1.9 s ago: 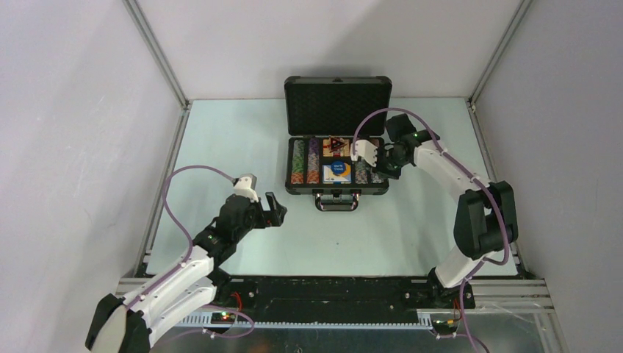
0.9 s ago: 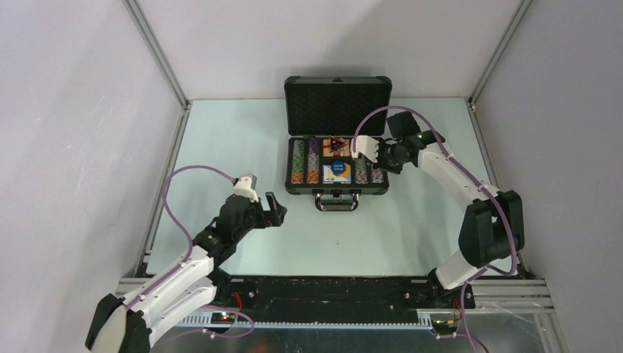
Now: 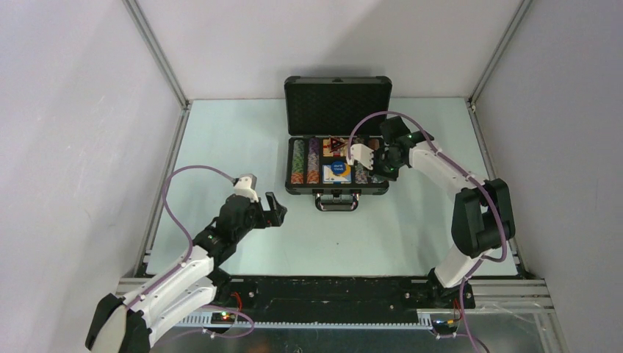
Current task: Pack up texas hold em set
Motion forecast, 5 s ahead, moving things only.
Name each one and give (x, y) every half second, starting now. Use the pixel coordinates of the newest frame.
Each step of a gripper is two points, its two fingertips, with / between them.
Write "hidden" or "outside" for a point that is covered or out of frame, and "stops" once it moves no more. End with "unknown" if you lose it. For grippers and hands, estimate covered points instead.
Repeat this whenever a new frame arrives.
black poker case: (337, 140) (337, 140) (337, 140) (337, 140) (337, 140) (337, 140) (337, 141) (337, 146) (337, 155) (337, 161) (337, 164)
robot's left gripper: (261, 209)/(285, 208) (261, 209)/(285, 209) (261, 209)/(285, 209) (261, 209)/(285, 209) (261, 210)/(285, 209) (261, 210)/(285, 209) (261, 210)/(285, 209) (261, 208)/(284, 207) (250, 202)/(273, 199) (244, 193)/(268, 189) (250, 182)/(276, 177)
robot's right gripper: (379, 178)/(379, 178) (380, 179)/(380, 177) (379, 178)/(379, 175) (358, 128)/(372, 111) (324, 58)/(344, 53) (329, 70)/(345, 70) (335, 74)/(339, 74) (336, 88)/(339, 88) (338, 109)/(341, 109) (335, 147)/(340, 147) (361, 163)/(372, 162)

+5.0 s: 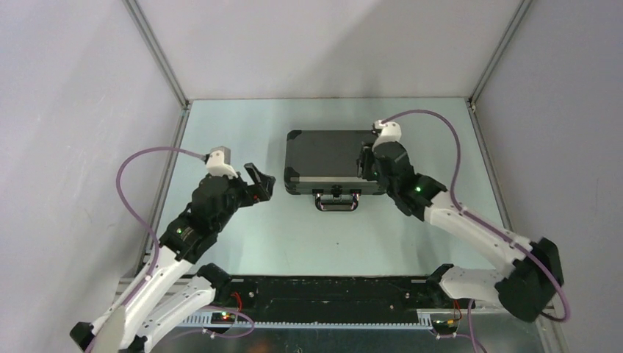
black poker case: (337, 164) (337, 164) (337, 164) (337, 164) (337, 164) (337, 164) (340, 169) (348, 180) (356, 190) (352, 190) (343, 191)
robot's left gripper: (248, 183)/(274, 178) (264, 169)/(290, 166) (292, 161)/(316, 163) (301, 119)/(324, 119) (284, 112)/(305, 106) (303, 126)/(320, 120) (300, 135)/(318, 130) (303, 150)/(321, 146) (310, 173)/(329, 171) (304, 185)/(324, 184) (296, 194)/(318, 193)
robot's right gripper: (358, 160)/(369, 159) (375, 195)/(385, 196) (367, 207)/(376, 207) (370, 200)/(375, 201) (368, 204)/(376, 205) (370, 204)/(381, 206) (384, 200)/(399, 207) (389, 200)/(405, 208) (396, 208)/(411, 217) (380, 208)/(397, 214) (370, 199)/(387, 202)

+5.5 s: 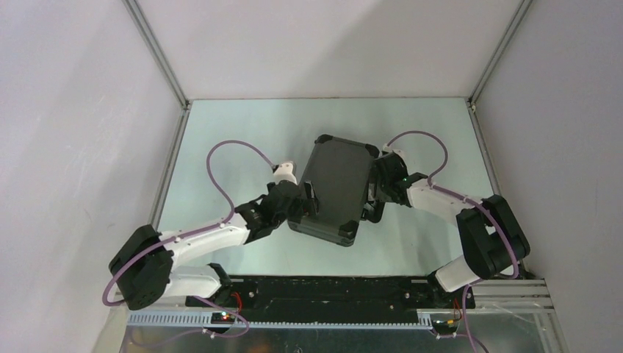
robot's left gripper: (296, 204)/(320, 203) (294, 189)/(320, 190) (320, 180)/(344, 185) (337, 191)/(359, 197) (326, 192)/(349, 199) (345, 201)/(368, 212) (338, 198)/(362, 210) (333, 197)/(356, 209) (329, 199)/(352, 211) stops
robot's right gripper: (371, 195)/(389, 197) (374, 180)/(392, 184) (378, 195)/(393, 203) (387, 195)/(400, 206) (385, 195)/(396, 206) (395, 202)/(403, 215) (381, 213)/(385, 229) (381, 208)/(380, 228) (378, 204)/(375, 223) (376, 194)/(372, 212) (379, 188)/(376, 207)

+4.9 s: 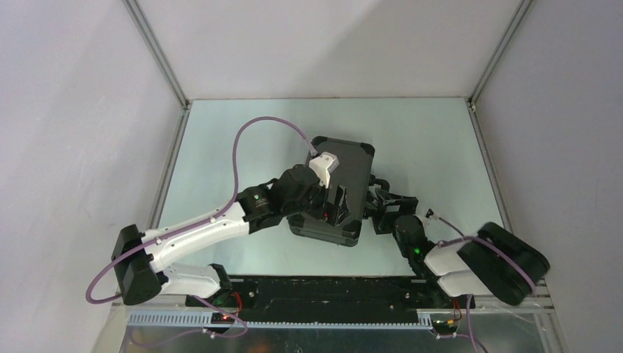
robot's left gripper: (326, 200)/(349, 212) (326, 201)/(350, 213) (326, 201)/(350, 213) (326, 201)/(350, 213) (326, 201)/(350, 213) (325, 200)/(349, 211) (328, 179)/(352, 188) (340, 167)/(365, 175) (352, 160)/(376, 168) (366, 158)/(388, 166) (369, 168)/(390, 177)
robot's right gripper: (376, 189)/(372, 208) (389, 190)/(391, 208) (380, 196)/(383, 216) (376, 202)/(377, 225) (377, 198)/(376, 220) (381, 189)/(379, 208) (380, 184)/(378, 201) (370, 192)/(372, 211) (367, 192)/(371, 209) (366, 197)/(374, 211) (365, 196)/(376, 208)

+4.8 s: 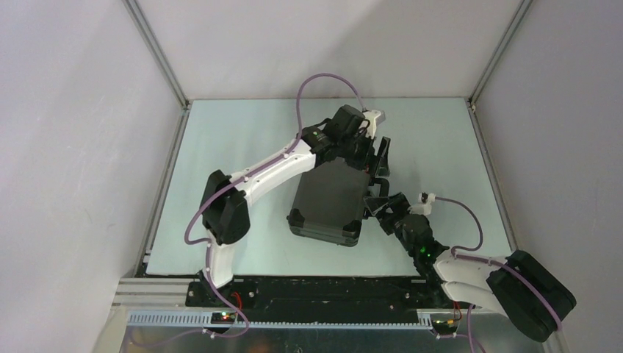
robot's left gripper: (367, 165)/(388, 174) (375, 167)/(395, 175) (369, 159)/(388, 165) (378, 149)/(395, 153) (387, 159)/(401, 160) (387, 167)/(402, 165) (384, 171)/(401, 168) stops
robot's right gripper: (365, 197)/(375, 210) (365, 195)/(377, 206) (360, 194)/(371, 202) (355, 195)/(367, 202) (353, 195)/(365, 201) (352, 195)/(365, 200) (351, 196)/(366, 201) (352, 199)/(366, 205) (357, 201)/(371, 208) (394, 206)/(406, 220) (389, 208)/(395, 218)

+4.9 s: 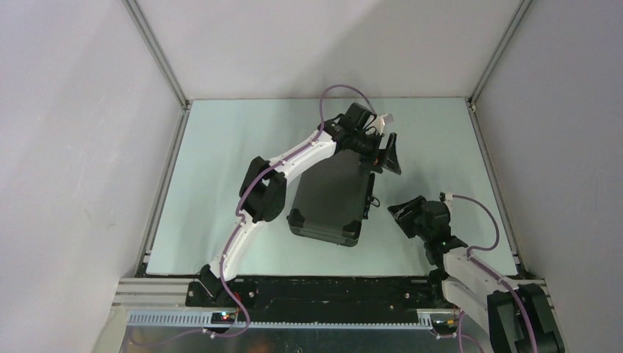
robot's right gripper: (389, 208)/(396, 218) (379, 205)/(384, 213) (374, 202)/(377, 209) (371, 197)/(371, 205) (373, 195)/(373, 204) (379, 191)/(379, 200) (376, 188)/(378, 196) (374, 188)/(375, 193) stops

